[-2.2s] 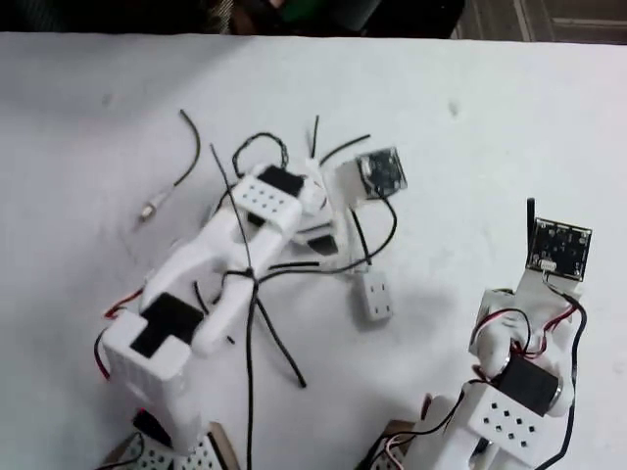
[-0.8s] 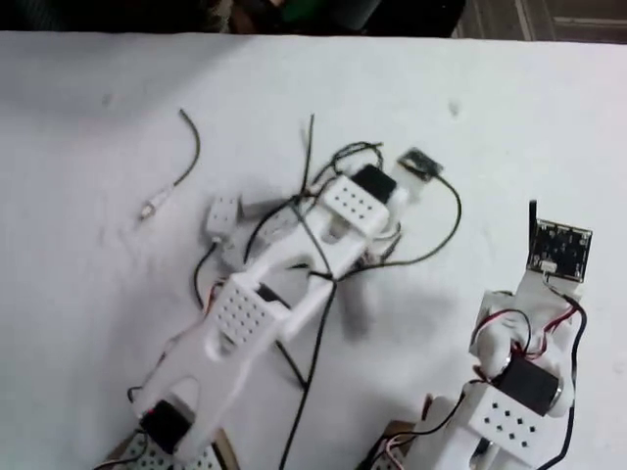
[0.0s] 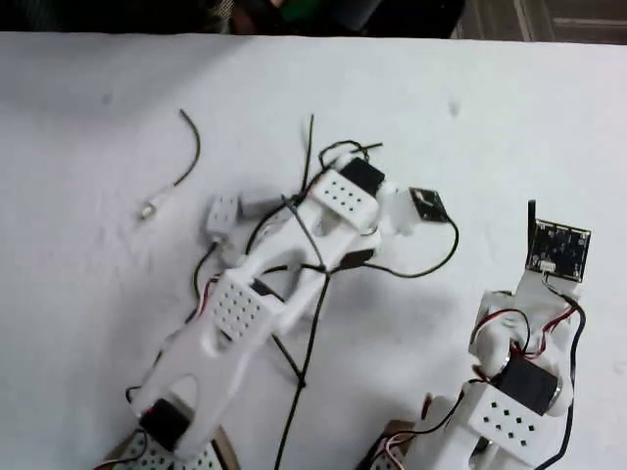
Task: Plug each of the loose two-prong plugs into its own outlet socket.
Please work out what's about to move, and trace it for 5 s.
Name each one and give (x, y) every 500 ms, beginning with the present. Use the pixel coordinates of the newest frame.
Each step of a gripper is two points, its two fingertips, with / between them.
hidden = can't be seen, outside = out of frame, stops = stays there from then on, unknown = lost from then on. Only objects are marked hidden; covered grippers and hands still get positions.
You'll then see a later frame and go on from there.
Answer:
white outlet socket with black cord: (312, 300) (316, 301) (319, 302) (319, 302) (321, 302) (323, 304) (344, 308) (361, 312) (364, 312) stops
left gripper: (325, 276)/(327, 258) (333, 259)/(332, 245) (325, 251)/(321, 239) (292, 256)/(284, 243) (306, 279)/(297, 265) (331, 306)/(321, 291) (339, 314)/(329, 301) (347, 321)/(338, 308) (356, 326)/(347, 307) (365, 331)/(355, 306) (370, 333)/(360, 305)

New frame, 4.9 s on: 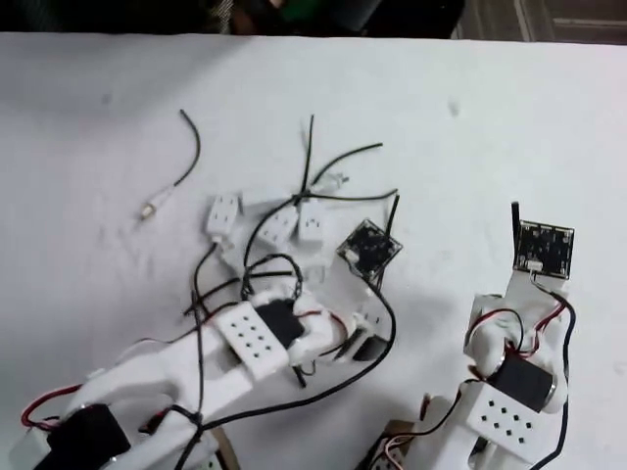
white outlet socket with black cord: (368, 313) hidden hidden hidden hidden hidden (315, 285) stops
white two-prong plug with black cord: (311, 273) (311, 273) hidden hidden hidden hidden (300, 256) hidden hidden hidden hidden
left gripper: (372, 335)/(362, 305) (359, 324)/(350, 305) (325, 302)/(317, 285) (319, 302)/(306, 273) (264, 299)/(247, 276) (195, 294)/(174, 281) (139, 291)/(116, 287) (139, 295)/(117, 292) (139, 300)/(117, 297) (140, 303)/(119, 300) (142, 307)/(120, 303)
right gripper: (507, 296)/(524, 299) (507, 296)/(524, 299) (507, 296)/(524, 299) (507, 296)/(524, 299) (447, 299)/(466, 298) (371, 304)/(393, 297) (308, 305)/(333, 294) (302, 294)/(327, 280) (296, 282)/(321, 265) stops

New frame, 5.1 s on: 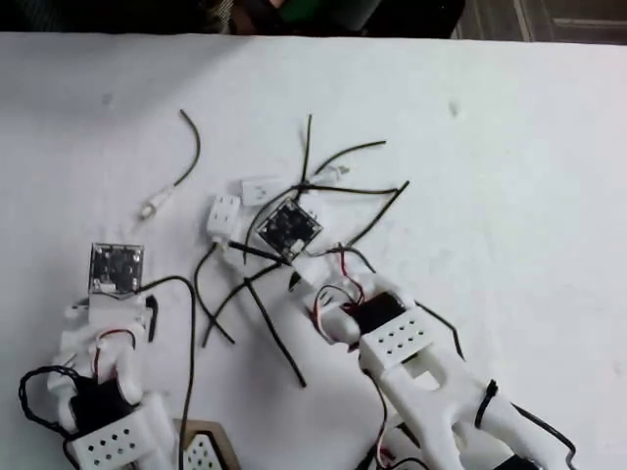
right gripper: (299, 284)/(321, 267) (303, 286)/(322, 270) (307, 283)/(324, 268) (314, 260)/(331, 246) (320, 238)/(337, 225) (323, 204)/(341, 193) (314, 147)/(333, 138) (310, 162)/(331, 153) (308, 190)/(331, 180) (302, 207)/(328, 196) (295, 215)/(322, 206)

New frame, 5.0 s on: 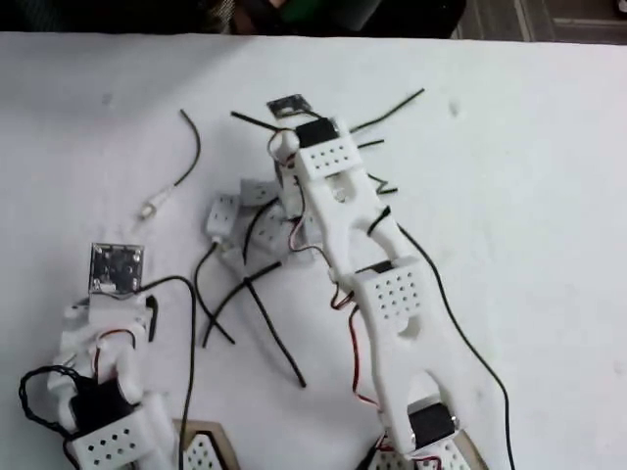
white outlet socket with black cord: (311, 217) hidden (266, 234) hidden hidden hidden hidden (269, 307) (263, 312) (258, 316) hidden
white two-prong plug with black cord: (234, 259) (234, 259) (234, 259) (234, 259) hidden hidden hidden hidden hidden (228, 299) hidden
right gripper: (295, 215)/(322, 206) (289, 195)/(311, 183) (265, 220)/(284, 206) (256, 267)/(274, 252) (255, 290)/(272, 274) (258, 297)/(276, 280) (257, 300)/(274, 283) (254, 294)/(273, 275) (282, 281)/(300, 264) (283, 304)/(298, 287) (257, 334)/(270, 314)

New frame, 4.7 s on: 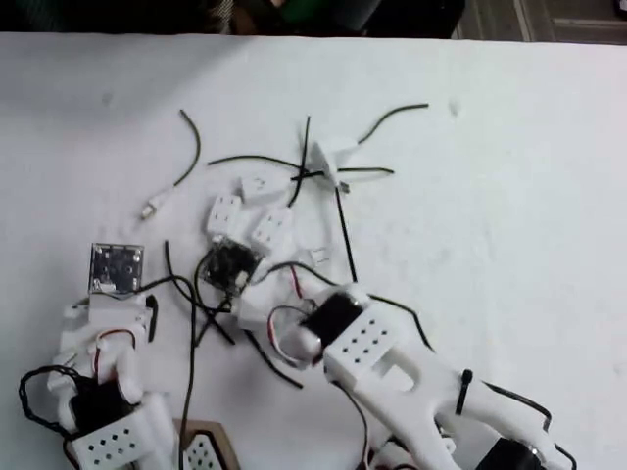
white outlet socket with black cord: (258, 316) hidden (247, 304) hidden hidden hidden (233, 288) stops
white two-prong plug with black cord: (302, 261) (302, 261) (302, 261) (302, 260) (302, 259) (302, 258) hidden (294, 286) stops
white two-prong plug with black cord: hidden hidden (223, 292) hidden hidden hidden hidden (215, 276) (215, 276) hidden hidden
left gripper: (142, 307)/(121, 304) (142, 307)/(121, 304) (142, 307)/(121, 304) (142, 307)/(121, 304) (142, 307)/(121, 304) (142, 307)/(121, 304) (142, 307)/(121, 304) (129, 306)/(110, 302) (164, 315)/(149, 299) (218, 315)/(209, 286) (226, 307)/(220, 284)
right gripper: (263, 333)/(276, 315) (253, 335)/(266, 313) (261, 321)/(272, 305) (261, 314)/(272, 298) (249, 312)/(258, 295) (241, 308)/(250, 292) (242, 304)/(252, 288) (282, 295)/(294, 282) (338, 282)/(352, 274) (358, 273)/(373, 267) (364, 273)/(379, 267)

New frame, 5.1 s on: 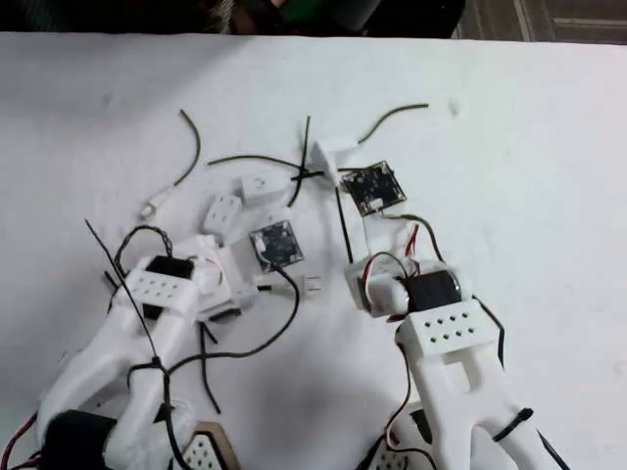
white two-prong plug with black cord: (294, 286) (292, 289) (291, 295) (291, 296) (291, 294) (291, 291) (291, 290) (291, 290) (291, 290) (289, 282) (286, 266)
left gripper: (225, 305)/(220, 284) (216, 291)/(212, 272) (236, 324)/(234, 304) (245, 344)/(239, 311) (243, 353)/(238, 317) (240, 361)/(236, 324) (240, 342)/(233, 307) (247, 317)/(235, 284) (247, 329)/(236, 295) (237, 315)/(225, 281) (230, 304)/(218, 269)

